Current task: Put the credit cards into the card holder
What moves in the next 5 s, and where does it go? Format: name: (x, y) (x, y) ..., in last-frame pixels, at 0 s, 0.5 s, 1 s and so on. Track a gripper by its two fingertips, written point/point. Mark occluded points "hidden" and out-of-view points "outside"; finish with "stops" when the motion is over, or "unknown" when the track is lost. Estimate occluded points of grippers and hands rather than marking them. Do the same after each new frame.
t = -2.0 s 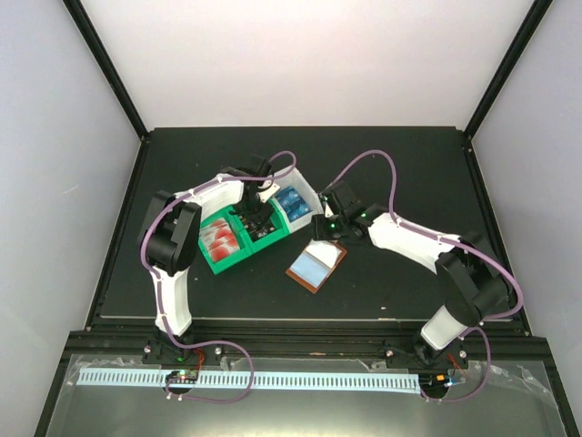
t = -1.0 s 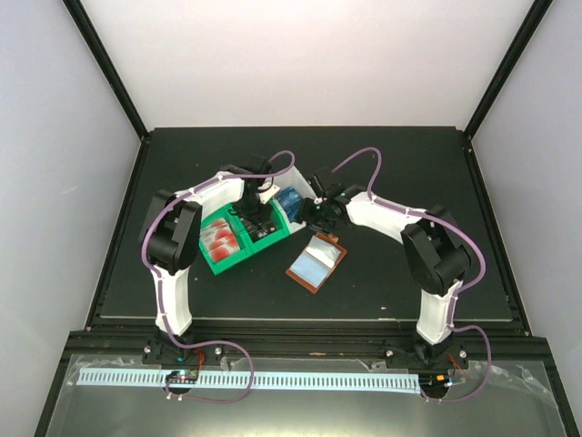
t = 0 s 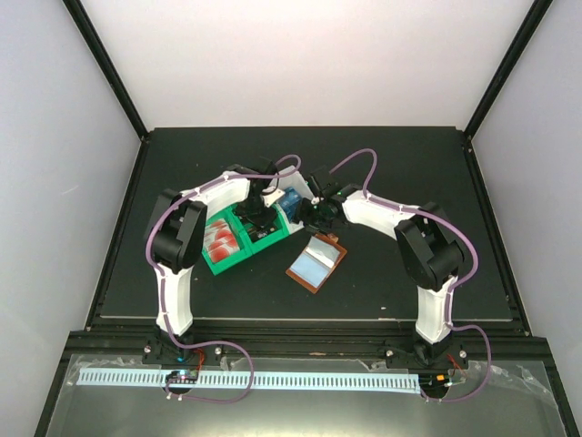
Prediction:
green and white card bin tray: (259, 221) (260, 221) (260, 221) (258, 227) (255, 233) stops
robot's left gripper: (255, 221)/(269, 230) (257, 222)/(271, 232) (260, 224)/(273, 232) (264, 227)/(273, 231) (267, 231)/(274, 234) (273, 236)/(278, 238) (271, 240)/(279, 243) stops

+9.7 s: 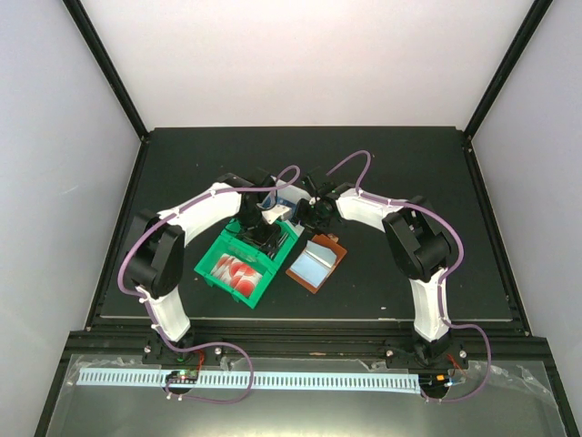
brown leather card holder: (316, 263) (316, 263) (316, 263) (316, 263) (316, 263) (318, 265) (338, 268) (350, 269) stops
black credit card: (263, 239) (264, 238) (270, 234) (277, 228) (290, 247) (298, 252) (306, 250) (314, 248) (323, 243) (332, 246) (354, 260)
robot's left gripper: (275, 251)/(277, 252) (274, 250)/(274, 250) (263, 238)/(263, 238) (276, 235)/(276, 235) (287, 255)/(287, 255) (293, 261)/(293, 261) (296, 268)/(296, 268) (312, 252)/(312, 252) (321, 250)/(322, 250) (314, 252)/(324, 252) (315, 271)/(326, 273)
robot's right gripper: (292, 221)/(305, 228) (292, 222)/(305, 228) (291, 218)/(307, 226) (306, 205)/(326, 209) (318, 252)/(336, 248) (331, 259)/(332, 259) (362, 270)/(367, 271) (345, 240)/(364, 243) (328, 244)/(333, 245) (332, 244)/(333, 244) (358, 261)/(359, 261)

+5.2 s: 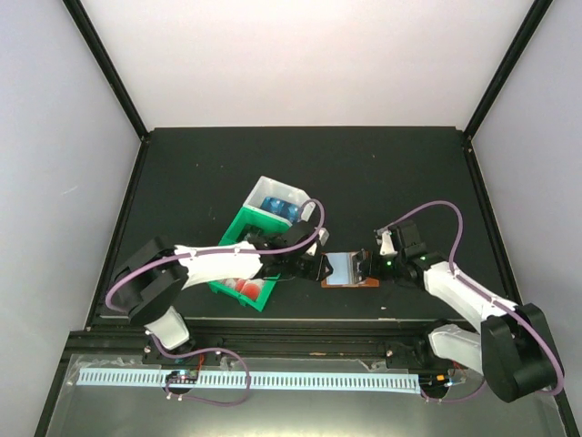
brown leather card holder: (350, 269) (346, 268) (342, 267) (339, 265) stops
black credit card: (358, 266) (352, 265) (349, 263) (345, 261) (342, 260) (340, 259) (338, 260) (337, 261) stops
robot's left gripper: (323, 270)/(332, 271) (318, 274)/(327, 276) (315, 273)/(321, 275) (314, 273)/(318, 274) (312, 273)/(316, 274) (312, 273)/(316, 274) (312, 273)/(316, 274) (312, 272)/(318, 274) (313, 272)/(319, 275) (312, 272)/(321, 275) (309, 267)/(318, 271)
robot's right gripper: (360, 267)/(360, 267) (354, 266)/(354, 266) (350, 264)/(350, 264) (347, 264)/(347, 264) (343, 261)/(344, 261) (340, 260)/(340, 260) (335, 261)/(336, 262) (335, 262)/(342, 265) (333, 264)/(342, 265) (330, 263)/(339, 264) (335, 259)/(344, 259)

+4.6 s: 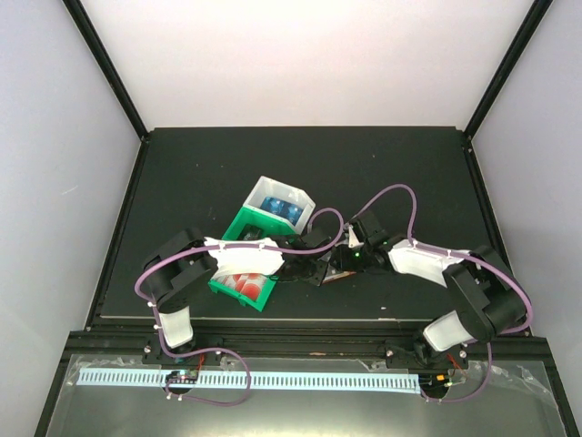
robot's left gripper: (312, 272)/(322, 275) (310, 266)/(317, 268) (308, 268)/(311, 269) (308, 268)/(310, 269) (311, 269)/(314, 269) (310, 265)/(317, 266) (311, 266)/(320, 267) (315, 265)/(326, 265) stops

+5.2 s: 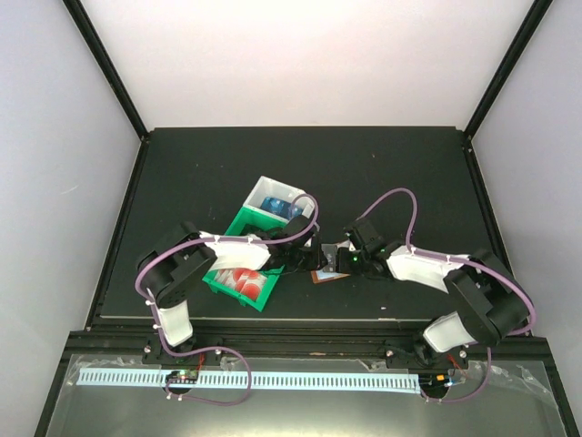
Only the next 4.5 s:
black credit card: (329, 259) (332, 260) (335, 262) (337, 263) stops
robot's left gripper: (322, 263)/(327, 263) (331, 261)/(331, 261) (323, 265)/(323, 265) (324, 268)/(333, 269) (340, 268)/(351, 269) (329, 241)/(348, 248) (286, 236)/(307, 245) (279, 243)/(293, 249) (282, 251)/(292, 255) (284, 252)/(292, 256)
robot's right gripper: (338, 264)/(338, 264) (343, 262)/(349, 263) (352, 270)/(359, 271) (348, 268)/(355, 269) (355, 269)/(362, 271) (353, 259)/(362, 260) (332, 259)/(342, 260) stops

